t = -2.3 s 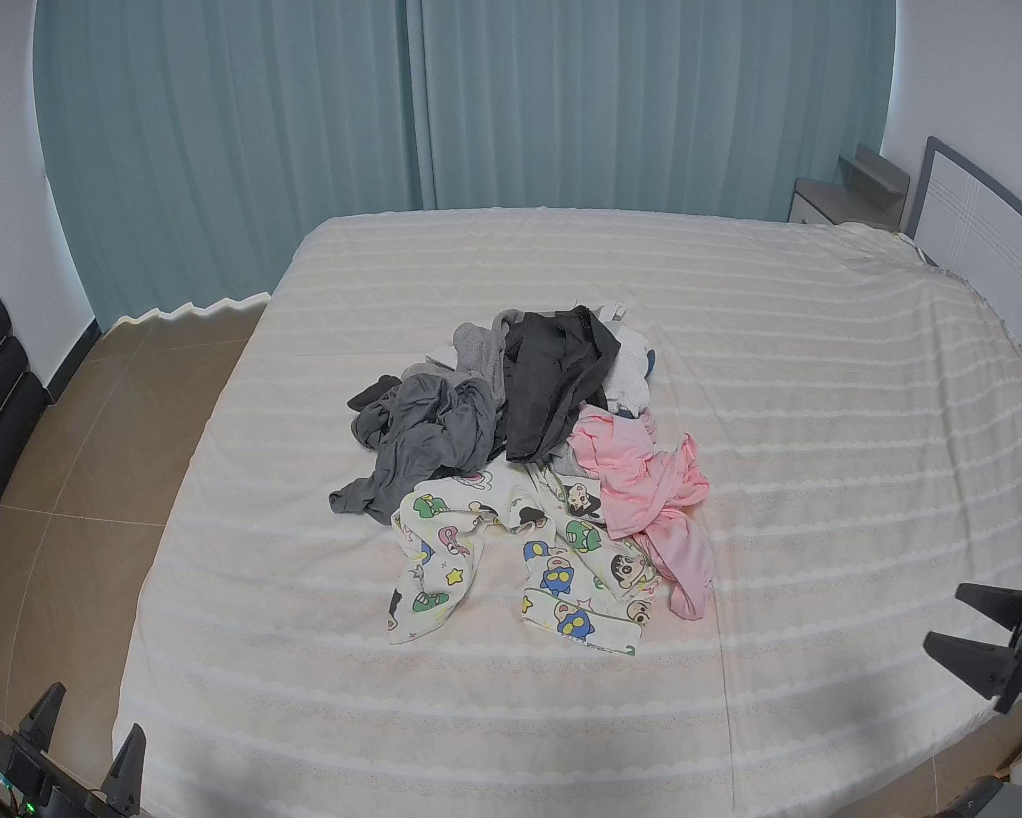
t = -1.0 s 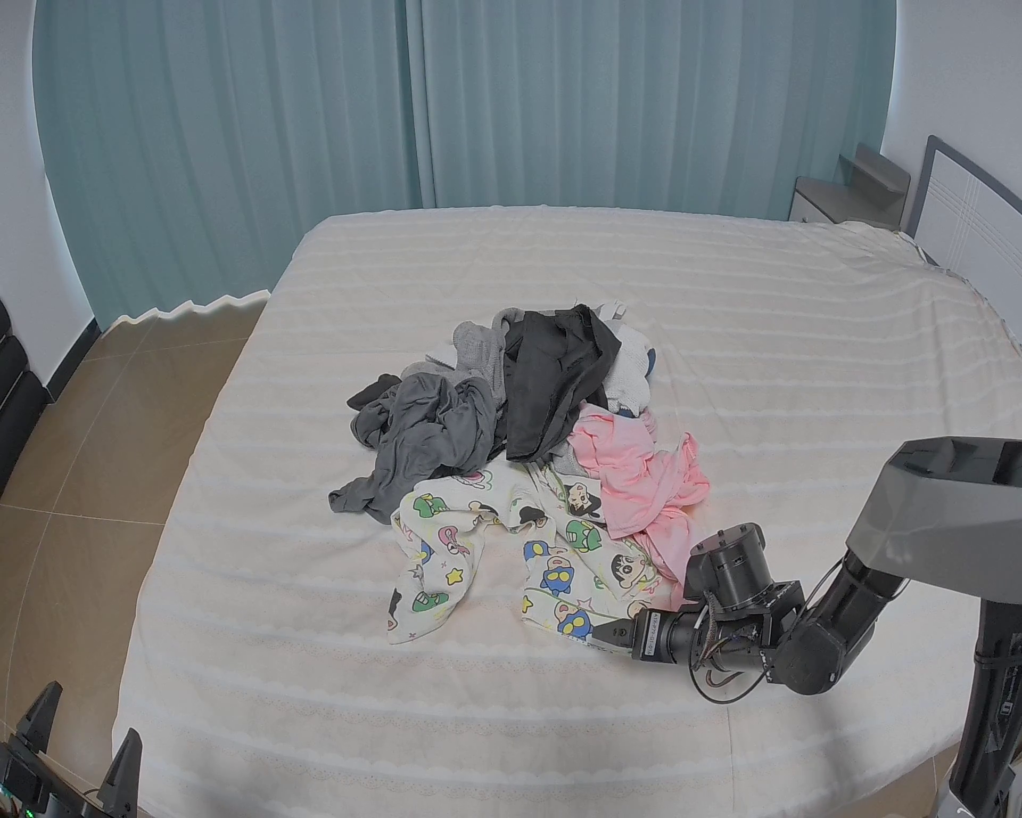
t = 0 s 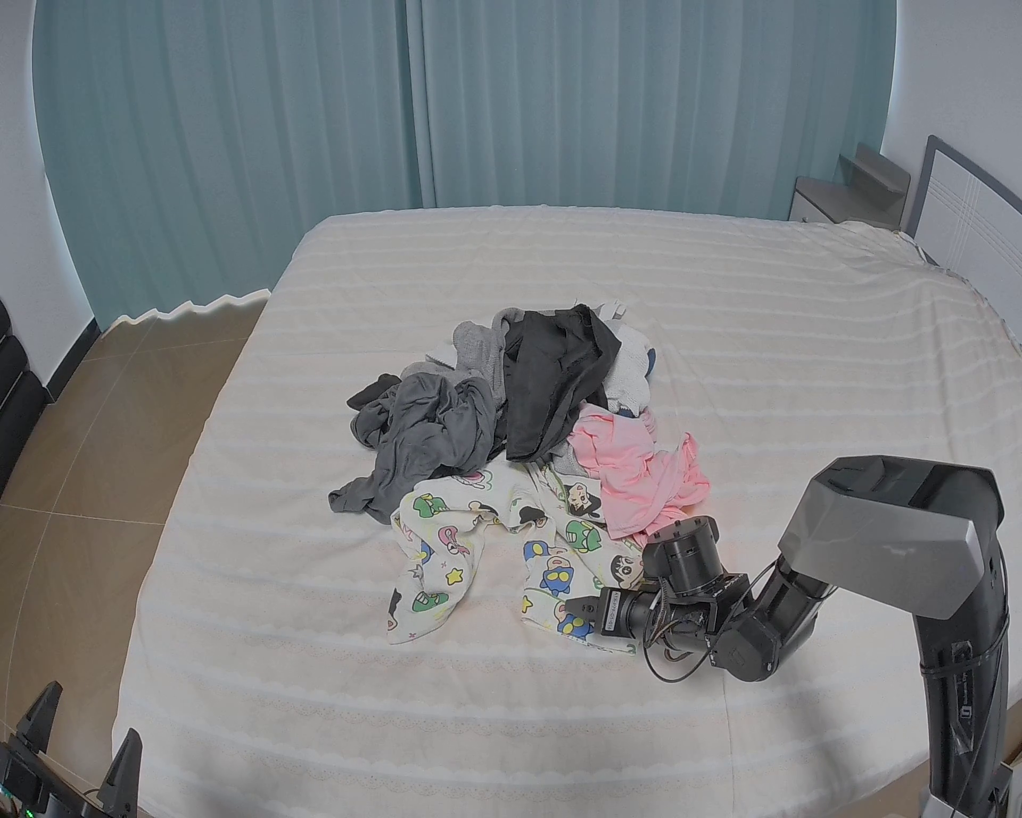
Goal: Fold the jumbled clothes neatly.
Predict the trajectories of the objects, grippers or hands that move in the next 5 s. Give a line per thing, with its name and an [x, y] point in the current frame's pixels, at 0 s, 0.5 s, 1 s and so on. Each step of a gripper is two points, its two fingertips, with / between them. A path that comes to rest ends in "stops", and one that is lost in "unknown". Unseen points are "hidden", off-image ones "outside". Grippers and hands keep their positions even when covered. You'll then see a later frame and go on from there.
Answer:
white cartoon-print pajama shirt: [524, 546] [527, 549] [531, 552] [528, 545] [537, 536] [575, 510] [591, 474] [586, 453] [572, 444] [577, 442] [588, 440]
robot's left gripper: [58, 690]/[130, 736] [57, 690]/[130, 736] [57, 690]/[130, 736] [58, 690]/[131, 737] [48, 659]/[123, 774] [213, 686]/[268, 791] [364, 666]/[417, 755] [422, 685]/[489, 754] [422, 676]/[506, 720] [460, 667]/[549, 696] [456, 639]/[534, 657]
robot's right gripper: [567, 595]/[623, 603] [602, 610]/[605, 610] [611, 616]/[614, 616] [649, 572]/[652, 571] [656, 485]/[659, 484] [668, 337]/[671, 337] [642, 209]/[645, 211] [587, 143]/[591, 147] [564, 158]/[569, 161] [576, 152]/[581, 155] [593, 152]/[597, 156]

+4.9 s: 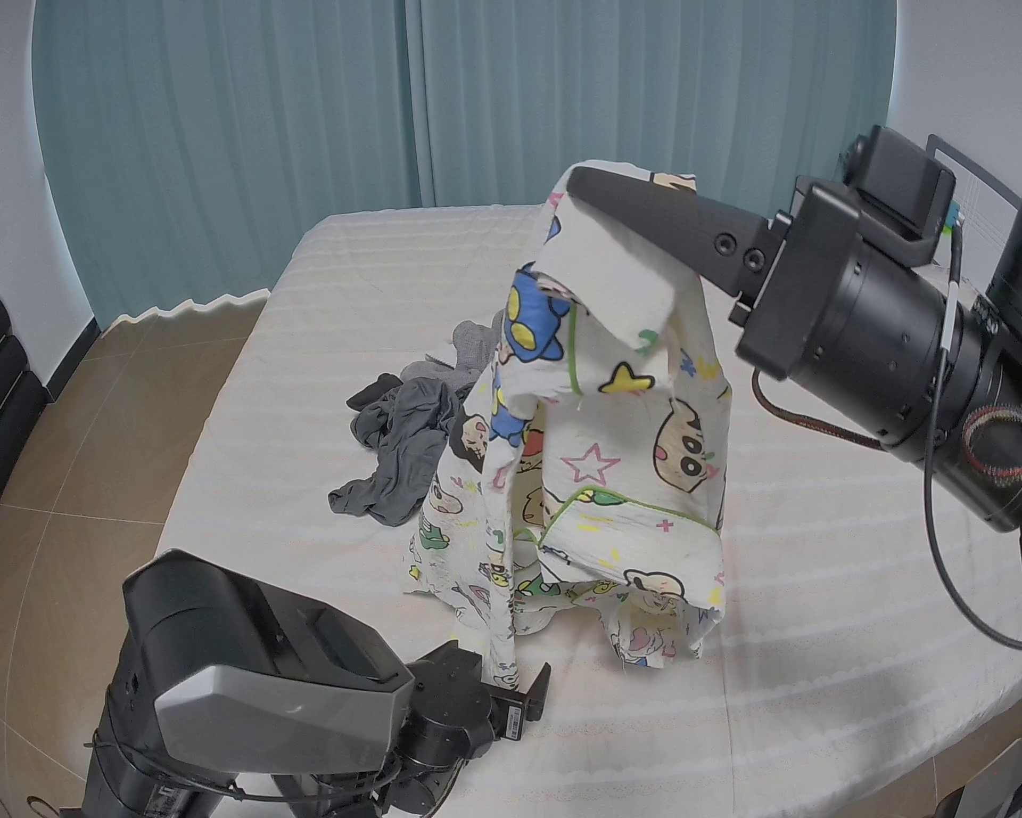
white cartoon-print pajama shirt: [584, 435] [611, 476] [632, 511] [584, 421] [559, 359] [555, 372] [547, 377] [543, 407] stops
robot's left gripper: [455, 642]/[541, 662] [456, 650]/[459, 651] [329, 513]/[333, 513] [228, 326]/[232, 325] [104, 190]/[107, 188] [92, 216]/[95, 215] [85, 234]/[88, 233] [75, 249]/[78, 247] [76, 252]/[79, 250] stops
robot's right gripper: [591, 146]/[595, 149] [659, 213]/[663, 215] [787, 269]/[790, 271] [908, 207]/[910, 210] [977, 120]/[977, 123] [990, 145]/[990, 148] [989, 164]/[988, 167] [1002, 175]/[1001, 178] [1008, 179]/[1007, 182] [1011, 187]/[1010, 190] [1009, 189]/[1007, 192]

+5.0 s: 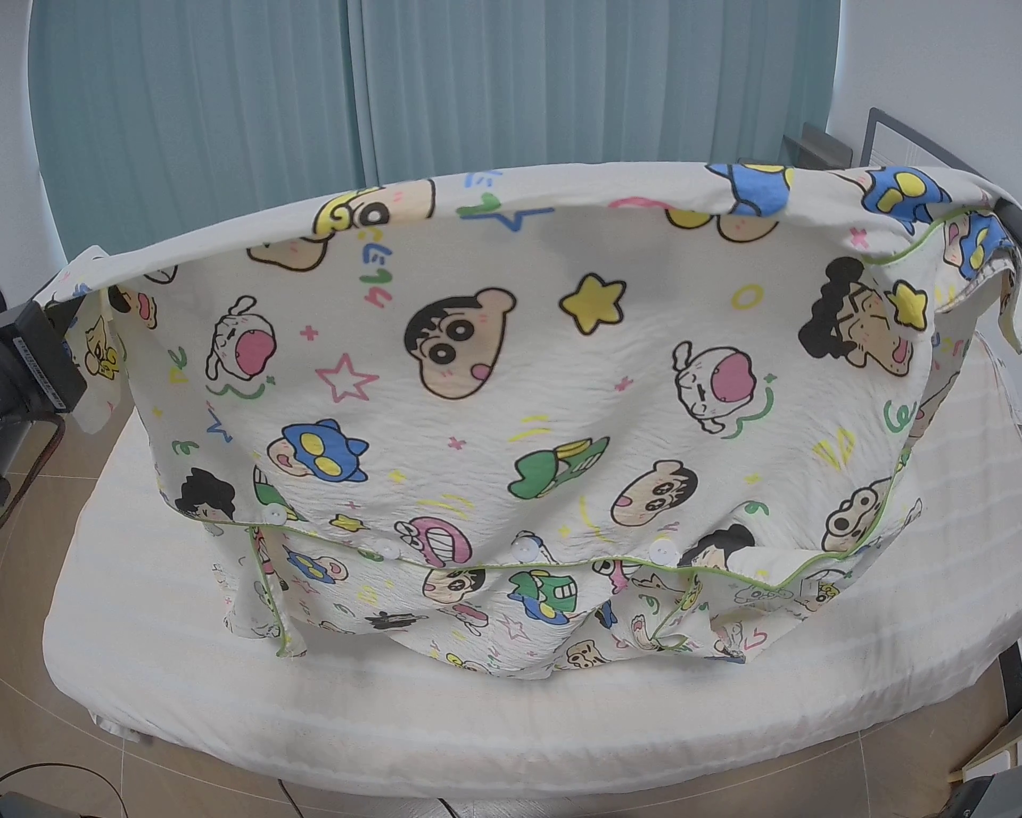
white cartoon-print pajama shirt: [546, 409] [543, 404] [541, 401] [538, 399] [546, 403] [563, 407] [571, 493] [578, 525] [584, 535] [578, 568] [572, 601]
robot's left gripper: [78, 259]/[80, 258] [70, 256]/[73, 255] [67, 255]/[70, 254] [60, 253]/[63, 252] [65, 273]/[68, 272] [67, 304]/[69, 303] [83, 349]/[86, 348] [166, 429]/[169, 429] [235, 415]/[239, 415] [294, 399]/[297, 399] [351, 423]/[354, 423]
robot's right gripper: [1009, 189]/[1007, 192] [1008, 189]/[1007, 192] [1010, 186]/[1008, 189] [1012, 182]/[1010, 185] [1012, 182]/[1011, 185] outside outside [977, 271]/[976, 273] [915, 289]/[916, 290] [857, 286]/[859, 288] [799, 333]/[802, 334]

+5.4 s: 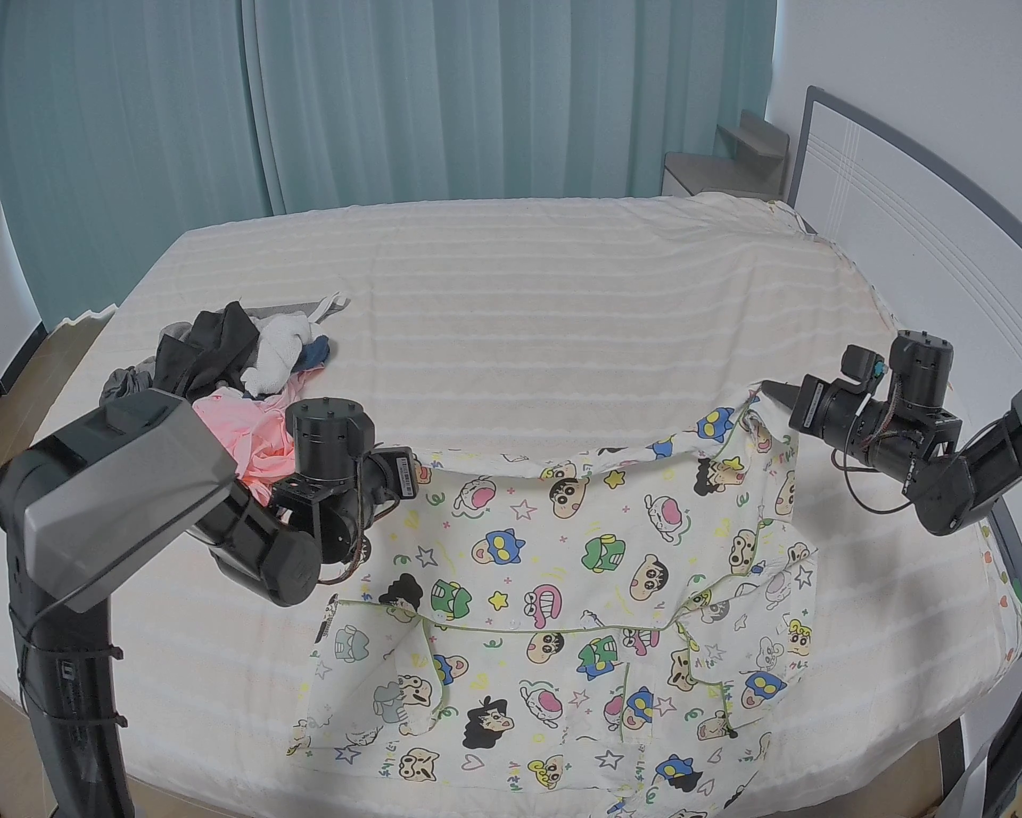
white cartoon-print pajama shirt: [567, 628] [565, 631] [563, 633] [561, 631] [560, 631] [560, 638] [560, 651] [560, 663] stops
robot's left gripper: [377, 445]/[380, 444] [387, 454]/[390, 454] [347, 454]/[413, 439] [323, 431]/[385, 410] [297, 430]/[362, 405] [273, 488]/[341, 458] [274, 482]/[343, 452] [276, 487]/[345, 459] [270, 489]/[340, 461] [268, 500]/[338, 473] [267, 512]/[337, 486]
robot's right gripper: [765, 376]/[768, 377] [735, 392]/[738, 393] [701, 390]/[749, 405] [712, 399]/[756, 425] [673, 419]/[716, 457] [654, 460]/[703, 498] [657, 474]/[707, 511] [647, 414]/[693, 454] [636, 333]/[682, 374] [661, 458]/[708, 503] [674, 478]/[720, 525]

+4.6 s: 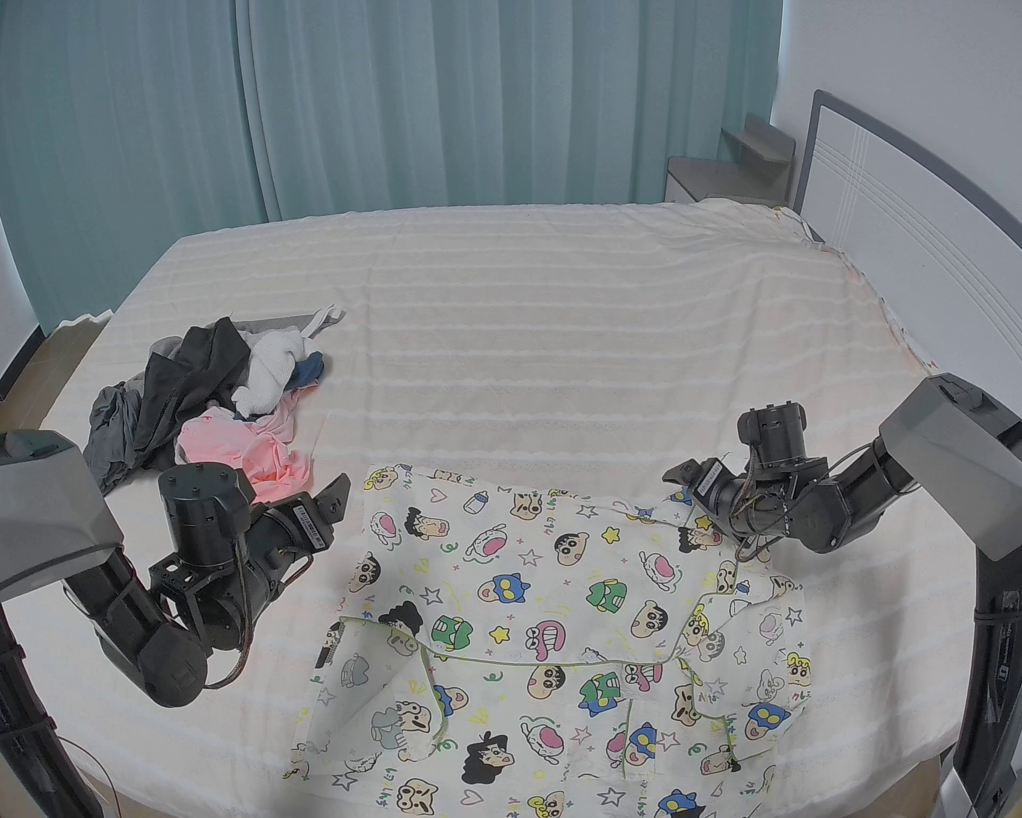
robot's left gripper: [267, 505]/[337, 477] [267, 512]/[337, 486] [265, 502]/[333, 474] [261, 509]/[329, 482] [252, 513]/[319, 485] [287, 562]/[357, 553] [376, 689]/[453, 714] [422, 718]/[502, 752] [414, 712]/[496, 746] [404, 698]/[484, 734] [411, 704]/[461, 728]
robot's right gripper: [666, 469]/[712, 516] [672, 482]/[717, 529] [658, 455]/[703, 501] [639, 376]/[680, 424] [650, 354]/[692, 402] [686, 424]/[739, 460] [737, 500]/[792, 523] [759, 528]/[813, 544] [758, 536]/[811, 551] stops

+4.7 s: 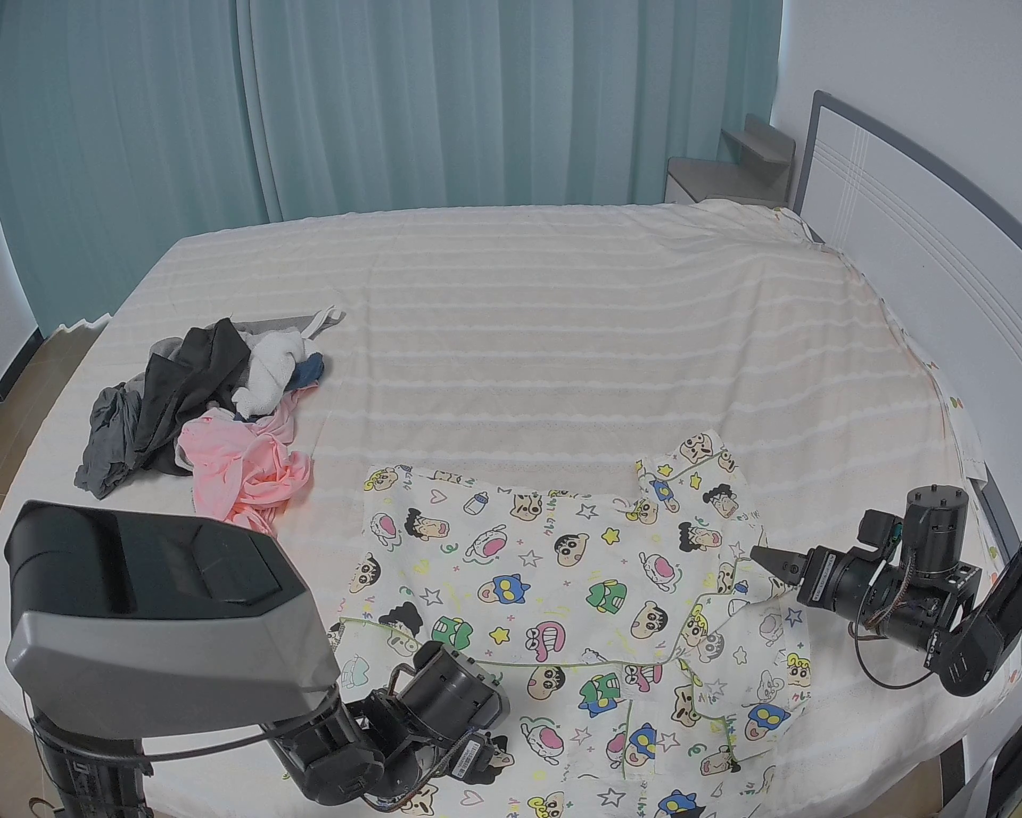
robot's left gripper: [402, 698]/[482, 736] [427, 718]/[432, 721] [407, 702]/[411, 704] [340, 671]/[344, 673] [319, 632]/[322, 634] [318, 629]/[321, 630] [280, 616]/[357, 638] [287, 600]/[359, 580] [276, 634]/[338, 602] stops
robot's right gripper: [756, 541]/[810, 555] [755, 543]/[809, 558] [755, 542]/[809, 556] [755, 543]/[809, 557] [754, 545]/[808, 560] [760, 548]/[814, 563] [789, 550]/[837, 566] [788, 598]/[836, 603] [769, 604]/[813, 606] [784, 612]/[793, 612] [808, 577]/[810, 577]

